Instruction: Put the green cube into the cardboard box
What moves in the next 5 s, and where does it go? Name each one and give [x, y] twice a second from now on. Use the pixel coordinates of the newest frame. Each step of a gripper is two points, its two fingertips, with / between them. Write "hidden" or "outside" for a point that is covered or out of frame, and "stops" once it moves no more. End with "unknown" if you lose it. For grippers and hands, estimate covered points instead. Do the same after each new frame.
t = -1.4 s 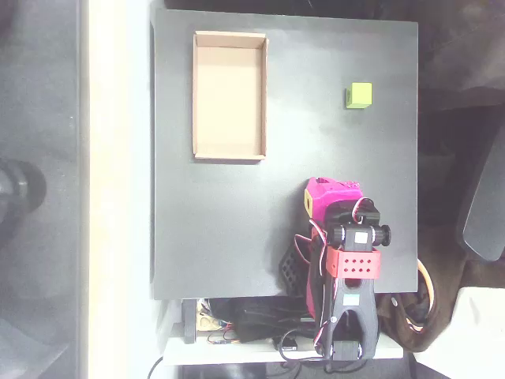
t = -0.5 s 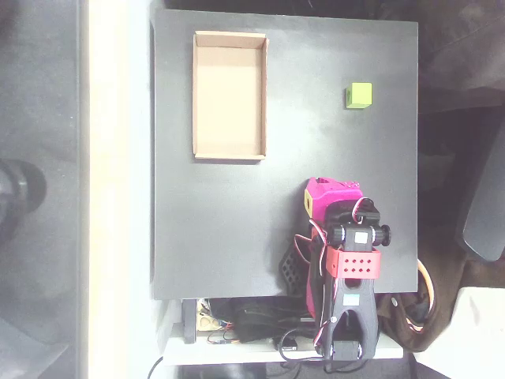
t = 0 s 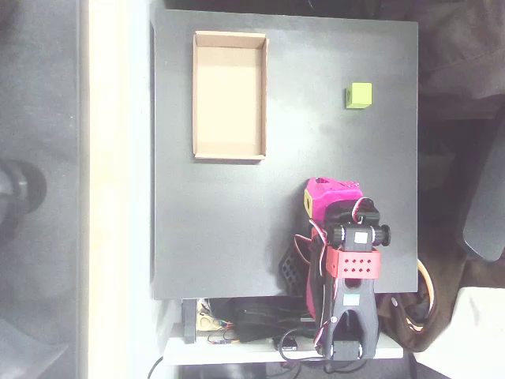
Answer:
gripper: [316, 181]/[316, 181] [315, 182]/[315, 182] [325, 162]/[325, 162] [345, 116]/[345, 116] [364, 72]/[364, 72] [384, 57]/[394, 59] [367, 76]/[399, 84] [356, 87]/[393, 96] [343, 96]/[379, 102] [339, 97]/[374, 103] [336, 97]/[371, 103]

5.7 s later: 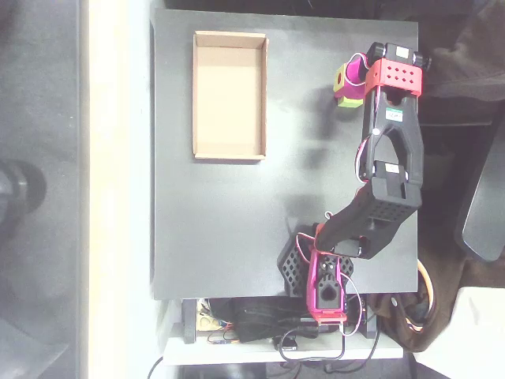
green cube: [351, 94] [358, 82] [401, 42] [386, 38] [297, 47] hidden hidden hidden hidden hidden hidden
gripper: [340, 97]/[354, 100] [349, 81]/[364, 83] [386, 39]/[406, 42] [375, 29]/[399, 30] [279, 43]/[303, 35] [244, 58]/[263, 49] [228, 90]/[243, 81] [233, 108]/[246, 100] [227, 97]/[241, 89] [222, 102]/[244, 88] [222, 100]/[246, 85]

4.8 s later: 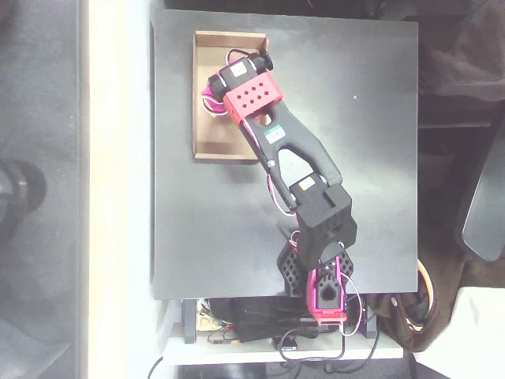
gripper: [222, 102]/[246, 86] [217, 85]/[244, 68] [240, 69]/[272, 54] [309, 53]/[347, 46] [365, 53]/[406, 54] [350, 101]/[387, 102] [337, 124]/[357, 125] [328, 137]/[331, 137] [323, 145]/[326, 145] [320, 172]/[323, 172] [318, 181]/[321, 181]

